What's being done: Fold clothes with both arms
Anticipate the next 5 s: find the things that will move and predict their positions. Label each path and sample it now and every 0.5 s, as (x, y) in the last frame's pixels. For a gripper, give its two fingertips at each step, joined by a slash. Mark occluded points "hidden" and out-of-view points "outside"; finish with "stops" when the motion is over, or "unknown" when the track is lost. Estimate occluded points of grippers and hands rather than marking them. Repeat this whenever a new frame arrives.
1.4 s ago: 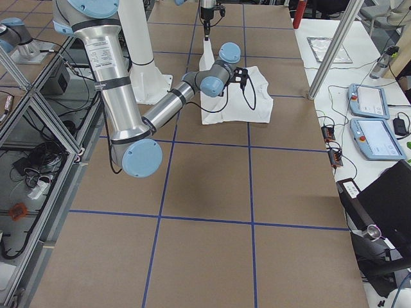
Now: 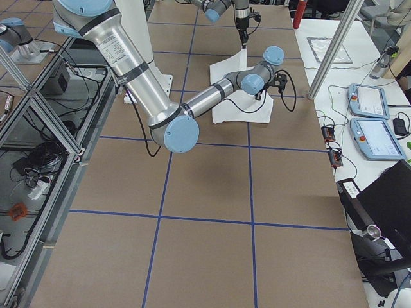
robot's left gripper: (244, 49)/(244, 49) (251, 54)/(251, 55) (253, 57)/(253, 57) (253, 57)/(254, 57) (254, 57)/(254, 58) (253, 55)/(256, 59) stops
robot's right gripper: (255, 97)/(255, 98) (260, 103)/(260, 103) (263, 104)/(263, 104) (263, 103)/(263, 104) (262, 104)/(262, 105) (263, 102)/(262, 111) (250, 101)/(248, 114) (232, 110)/(229, 123) (224, 114)/(221, 126) (220, 113)/(218, 125) (220, 114)/(218, 125)

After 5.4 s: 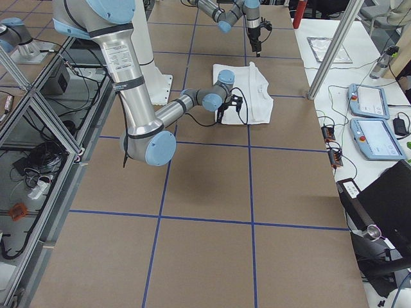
white shirt: (242, 94) (240, 98) (238, 102) (226, 109) (217, 112) (207, 113) (198, 115) (195, 116) (195, 116) (197, 114) (199, 112)
robot's left gripper: (254, 53)/(258, 58) (254, 53)/(257, 58) (254, 53)/(258, 58) (253, 52)/(257, 57) (249, 53)/(253, 58) (246, 56)/(249, 60) (230, 64)/(233, 69) (208, 77)/(211, 82) (204, 80)/(207, 85) (204, 81)/(207, 85) (207, 83)/(207, 83)
robot's right gripper: (220, 117)/(219, 123) (221, 120)/(221, 121) (216, 126)/(216, 127) (194, 127)/(194, 127) (164, 121)/(164, 121) (153, 112)/(152, 117) (178, 98)/(174, 111) (199, 88)/(195, 102) stops

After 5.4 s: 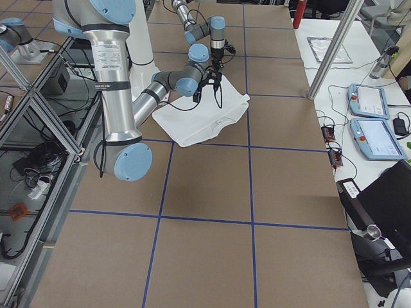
white shirt: (201, 111) (214, 105) (226, 99) (236, 95) (238, 95) stops
robot's left gripper: (217, 78)/(217, 78) (232, 70)/(233, 70) (252, 69)/(253, 69) (268, 72)/(268, 72) (274, 73)/(275, 73) (274, 67)/(278, 72) (265, 61)/(268, 66) (251, 52)/(252, 56) (241, 50)/(242, 54) (240, 50)/(241, 55) (239, 52)/(239, 56)
robot's right gripper: (202, 87)/(198, 101) (207, 85)/(203, 100) (213, 86)/(209, 101) (215, 88)/(211, 103) (216, 89)/(211, 103) (217, 88)/(214, 103) (219, 88)/(217, 102) (216, 87)/(217, 98) (208, 89)/(211, 98) (204, 94)/(208, 102) (203, 96)/(207, 103)

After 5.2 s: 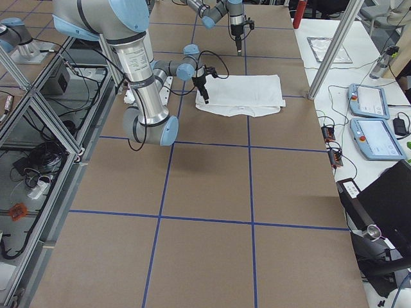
robot's right gripper: (202, 96)/(207, 103) (201, 98)/(206, 105) (203, 100)/(208, 107) (205, 101)/(210, 109) (205, 104)/(210, 111) (203, 109)/(208, 117) (212, 96)/(217, 105) (222, 92)/(227, 100) (227, 95)/(231, 103) (230, 98)/(232, 102) (231, 97)/(232, 101)

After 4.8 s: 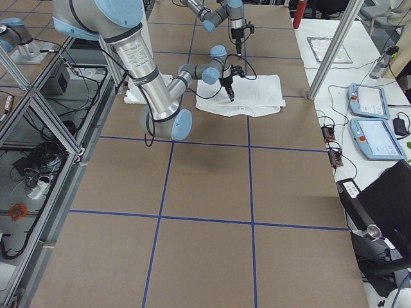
robot's left gripper: (239, 56)/(240, 60) (239, 56)/(240, 60) (240, 56)/(240, 60) (240, 56)/(240, 60) (240, 56)/(240, 60) (240, 56)/(240, 61) (240, 56)/(240, 61) (240, 56)/(240, 60) (239, 56)/(239, 60) (223, 60)/(225, 64) (200, 71)/(204, 75)
robot's right gripper: (230, 98)/(232, 101) (230, 98)/(232, 101) (230, 99)/(231, 101) (230, 100)/(230, 100) (229, 104)/(229, 104) (229, 107)/(229, 107) (230, 110)/(231, 111) (230, 113)/(230, 114) (227, 99)/(231, 108) (221, 93)/(224, 104) (217, 89)/(218, 101)

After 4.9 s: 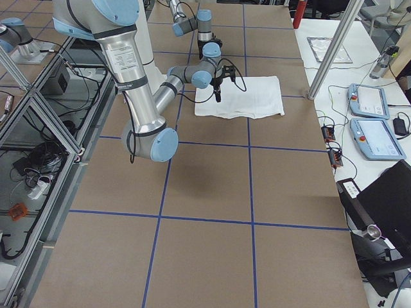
robot's left gripper: (203, 69)/(208, 72) (196, 72)/(201, 77) (199, 70)/(205, 75) stops
robot's right gripper: (217, 89)/(219, 102) (214, 90)/(214, 102) (208, 95)/(201, 105) (200, 102)/(191, 110) (199, 104)/(189, 112) (201, 102)/(191, 111) (202, 102)/(192, 111) (202, 104)/(193, 112) (200, 105)/(196, 109) (200, 104)/(199, 104) (202, 98)/(201, 99)

